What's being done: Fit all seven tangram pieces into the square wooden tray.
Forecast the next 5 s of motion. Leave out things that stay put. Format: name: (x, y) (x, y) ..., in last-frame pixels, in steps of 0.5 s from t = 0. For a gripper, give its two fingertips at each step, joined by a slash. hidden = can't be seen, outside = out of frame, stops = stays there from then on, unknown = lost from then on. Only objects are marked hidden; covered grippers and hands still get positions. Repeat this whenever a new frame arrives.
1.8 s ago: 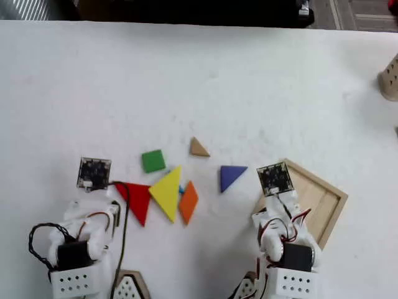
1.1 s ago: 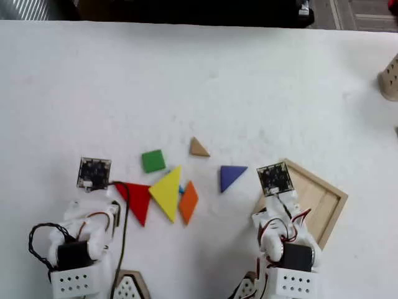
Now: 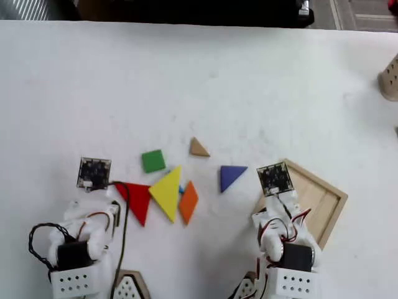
square wooden tray: (300, 206) (300, 206) (300, 206) (300, 206) (300, 206) (299, 206) (299, 206) (293, 204) (278, 194) (259, 181) (241, 168)
purple triangle: (231, 176) (231, 176) (231, 176) (231, 176) hidden hidden hidden (231, 176) (223, 175) (209, 173) (195, 172)
left gripper: (95, 186)/(103, 186) (102, 176)/(124, 172) (149, 161)/(175, 167) (215, 157)/(240, 174) (255, 169)/(276, 188) (258, 174)/(275, 194) (263, 177)/(276, 193) (262, 176)/(270, 188) (248, 171)/(255, 179) (227, 163)/(236, 170) (207, 156)/(216, 161)
right gripper: (270, 191)/(277, 189) (283, 192)/(290, 191) (292, 194)/(299, 194) (318, 205)/(326, 207) (352, 220)/(360, 223) (359, 214)/(367, 217) (352, 214)/(361, 219) (340, 220)/(350, 225) (328, 217)/(339, 221) (313, 209)/(324, 211) (297, 201)/(310, 202)

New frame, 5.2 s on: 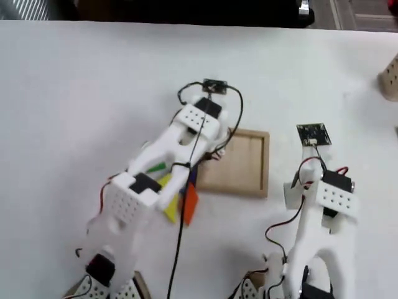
square wooden tray: (233, 163) (235, 163) (236, 164) (234, 163) (242, 173) (247, 179) stops
left gripper: (198, 153)/(208, 157) (199, 155)/(209, 159) (199, 156)/(209, 159) (198, 156)/(208, 160) (206, 166)/(216, 170) (205, 167)/(225, 175) (182, 156)/(217, 167) (117, 149)/(159, 151) (78, 176)/(121, 171) (69, 175)/(112, 166) (60, 175)/(103, 160)
right gripper: (291, 198)/(305, 199) (280, 195)/(295, 196) (272, 195)/(287, 196) (272, 196)/(286, 196) (272, 197)/(286, 198) (272, 198)/(286, 198) (272, 198)/(286, 198) (270, 195)/(285, 194) (257, 181)/(273, 179) (228, 181)/(244, 177) (200, 181)/(216, 174)

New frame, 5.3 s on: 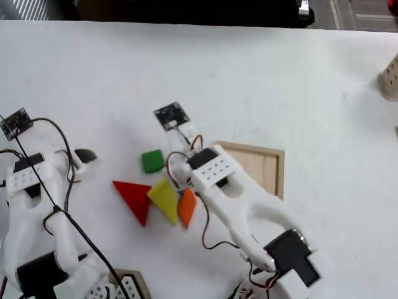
purple triangle: hidden hidden hidden hidden (197, 166) hidden (200, 166) (203, 166) (207, 166) stops
right gripper: (183, 181)/(198, 173) (175, 181)/(192, 169) (177, 175)/(196, 163) (180, 169)/(201, 158) (182, 169)/(204, 158) (179, 171)/(201, 159) (181, 170)/(202, 157) (189, 169)/(210, 156) (196, 169)/(218, 156) (197, 166)/(218, 153) (196, 164)/(217, 151)

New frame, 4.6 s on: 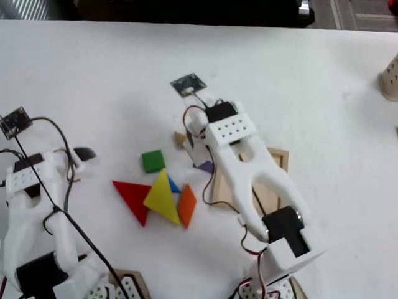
square wooden tray: (250, 179) (250, 179) (253, 178) (255, 179) (259, 178) (262, 178) stops
purple triangle: (207, 165) (208, 165) (209, 166) (211, 167) (212, 174) (214, 185) (215, 192) (215, 192) (215, 192) (215, 193) hidden
right gripper: (197, 165)/(218, 153) (196, 164)/(217, 150) (192, 169)/(213, 154) (192, 171)/(210, 154) (199, 176)/(211, 159) (218, 173)/(229, 156) (229, 171)/(244, 155) (217, 182)/(237, 169) (205, 194)/(230, 183) (200, 194)/(228, 188) (200, 199)/(226, 192)

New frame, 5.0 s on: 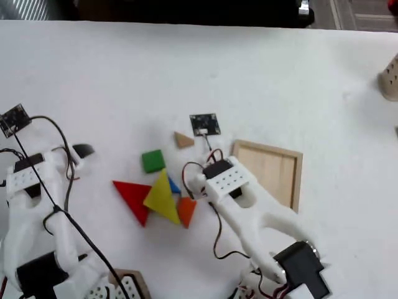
square wooden tray: (264, 178) (268, 177) (273, 176) stops
left gripper: (53, 171)/(95, 151) (53, 171)/(95, 152) (53, 171)/(95, 152) (53, 171)/(95, 152) (53, 171)/(95, 152) (53, 171)/(95, 152) (54, 171)/(95, 152) (55, 170)/(97, 152) (56, 169)/(98, 151) (58, 172)/(100, 155) (60, 171)/(102, 154)
right gripper: (200, 199)/(226, 192) (203, 198)/(230, 190) (205, 197)/(234, 188) (207, 197)/(234, 188) (207, 197)/(233, 189) (205, 197)/(232, 189) (206, 197)/(233, 189) (208, 199)/(234, 187) (209, 207)/(234, 191) (208, 222)/(234, 203) (207, 223)/(233, 205)

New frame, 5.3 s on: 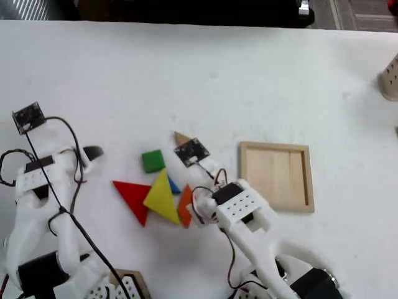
right gripper: (206, 223)/(232, 204) (208, 212)/(228, 199) (209, 208)/(227, 196) (210, 207)/(227, 196) (227, 193)/(245, 184) (244, 178)/(264, 172) (250, 171)/(273, 168) (257, 166)/(283, 168) (287, 166)/(313, 171) (298, 171)/(320, 177) (299, 173)/(317, 179)

